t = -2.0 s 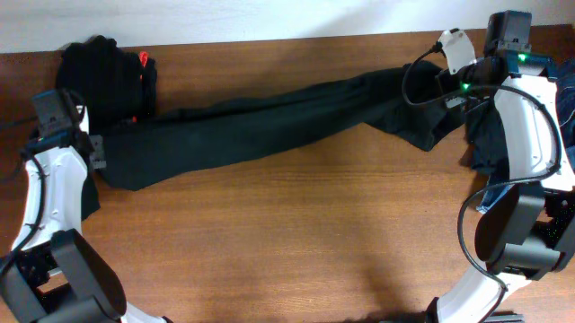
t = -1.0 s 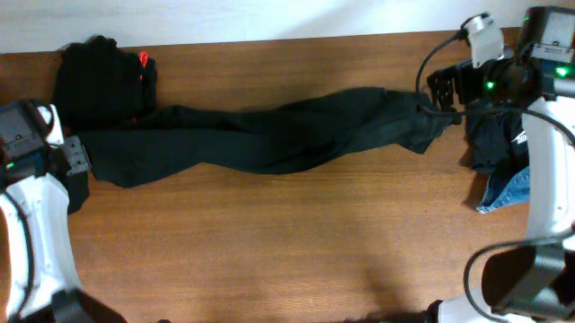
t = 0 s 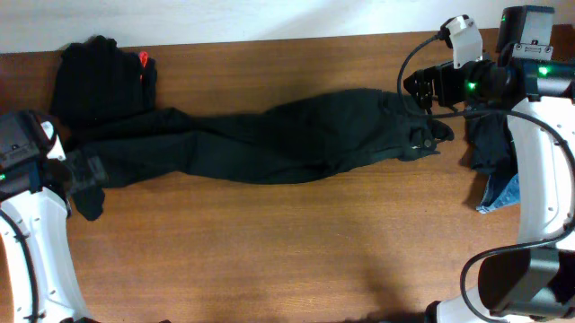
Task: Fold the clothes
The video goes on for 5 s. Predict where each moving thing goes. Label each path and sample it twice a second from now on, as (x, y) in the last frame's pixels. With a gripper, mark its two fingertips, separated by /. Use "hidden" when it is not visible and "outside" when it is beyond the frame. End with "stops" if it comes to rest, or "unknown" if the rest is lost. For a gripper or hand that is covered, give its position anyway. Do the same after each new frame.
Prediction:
robot's left gripper: (39, 189)/(90, 168) (56, 220)/(106, 197) (102, 237)/(134, 224) (88, 201)/(133, 188) (70, 166)/(117, 152) (111, 151)/(136, 145) (126, 169)/(145, 163) (136, 186)/(151, 181) (138, 197)/(152, 192) (133, 197)/(150, 191) (88, 144)/(125, 135)
robot's right gripper: (406, 84)/(446, 69) (406, 86)/(446, 72) (405, 90)/(445, 77) (401, 96)/(439, 85) (351, 139)/(377, 120) (347, 127)/(378, 112) (352, 144)/(385, 136) (368, 142)/(403, 138) (376, 122)/(411, 115) (377, 112)/(412, 103) (378, 86)/(416, 81)

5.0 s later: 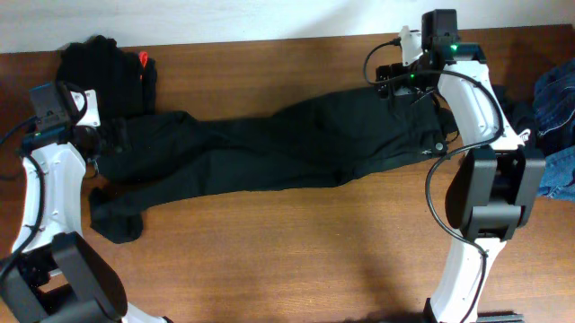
robot's left gripper: (88, 144)/(125, 135) (72, 151)/(114, 139) (67, 137)/(106, 136) (40, 122)/(84, 132) (56, 136)/(91, 145) (67, 140)/(95, 147) (72, 143)/(98, 150) (75, 144)/(96, 150) (82, 142)/(82, 142) (59, 101)/(59, 101) (71, 118)/(71, 118)
robot's right gripper: (378, 86)/(416, 81) (384, 85)/(421, 83) (384, 85)/(421, 83) (385, 89)/(423, 87) (390, 90)/(427, 90) (388, 87)/(424, 87) (374, 97)/(406, 98) (364, 101)/(379, 101) (372, 99)/(372, 99) (381, 82)/(382, 82) (400, 89)/(400, 89)

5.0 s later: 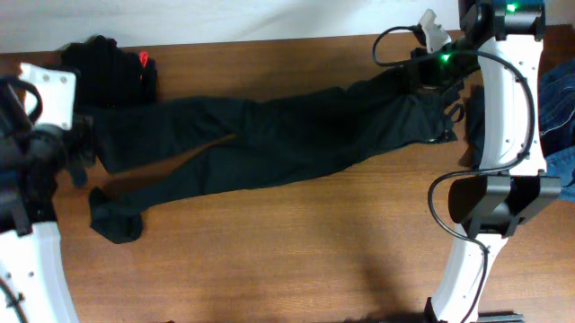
black trousers: (271, 144) (283, 149) (304, 168) (309, 191) (307, 209) (303, 206) (301, 191) (305, 176) (310, 161) stops
robot's left gripper: (71, 118)/(71, 118) (120, 171)/(120, 171) (128, 184)/(128, 184) (147, 206)/(147, 206) (136, 220)/(136, 220) (87, 205)/(87, 205) (59, 132)/(59, 132) (88, 75)/(88, 75) (106, 74)/(106, 74) (92, 71)/(115, 69) (78, 69)/(103, 68)
robot's right gripper: (400, 89)/(400, 89) (402, 88)/(402, 88) (434, 112)/(434, 112) (423, 167)/(423, 167) (442, 190)/(442, 190) (469, 199)/(469, 199) (451, 141)/(452, 141) (422, 81)/(423, 81) (398, 85)/(400, 85) (382, 89)/(418, 83) (382, 104)/(417, 98)

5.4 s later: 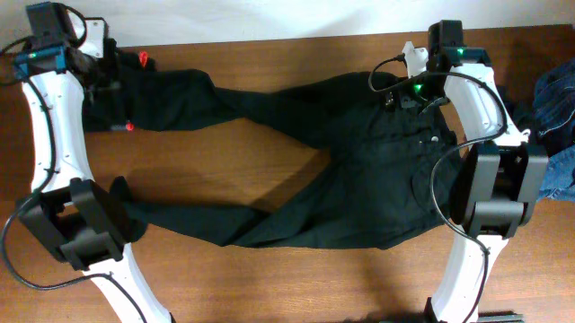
folded black clothes with red trim: (104, 86) (104, 86) (104, 86) (104, 86) (104, 86) (104, 86) (104, 86) (104, 87) (104, 88) (99, 91) (91, 97)
robot's left gripper: (110, 72)/(110, 72) (146, 81)/(174, 82) (164, 79)/(196, 78) (145, 29)/(145, 29) (161, 67)/(161, 67) (144, 65)/(144, 65) (96, 48)/(96, 48) (109, 77)/(109, 77) (114, 89)/(114, 89) (91, 106)/(91, 106) (73, 114)/(73, 114)

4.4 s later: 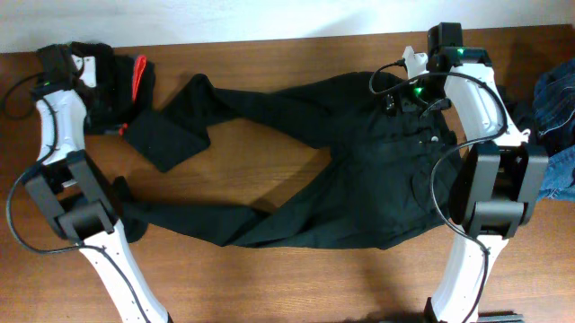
folded black clothes with red trim: (101, 90) (93, 96) (84, 102) (83, 102) (82, 102) (82, 102) (77, 101) (70, 100) (56, 101) (39, 104) (32, 106)
robot's left gripper: (97, 102)/(97, 102) (79, 110)/(79, 110) (35, 148)/(35, 148) (45, 68)/(45, 68) (150, 55)/(150, 55) (156, 102)/(156, 102) (142, 98)/(142, 98) (117, 89)/(117, 89) (107, 93)/(107, 93) (72, 95)/(72, 95) (70, 85)/(76, 84)

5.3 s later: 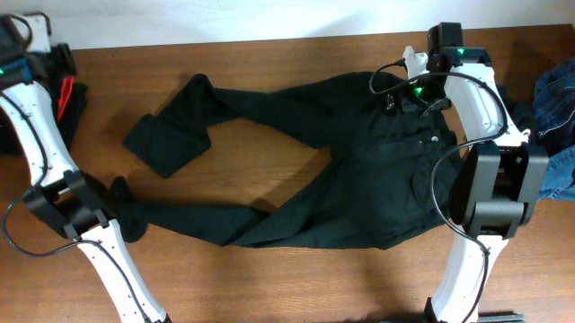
robot's left gripper: (45, 56)/(71, 53) (129, 70)/(154, 68) (175, 82)/(201, 82) (170, 60)/(215, 65) (161, 134)/(205, 142) (164, 128)/(204, 139) (171, 131)/(208, 142) (172, 137)/(209, 147) (174, 139)/(208, 148) (179, 139)/(204, 146) (187, 135)/(187, 135)

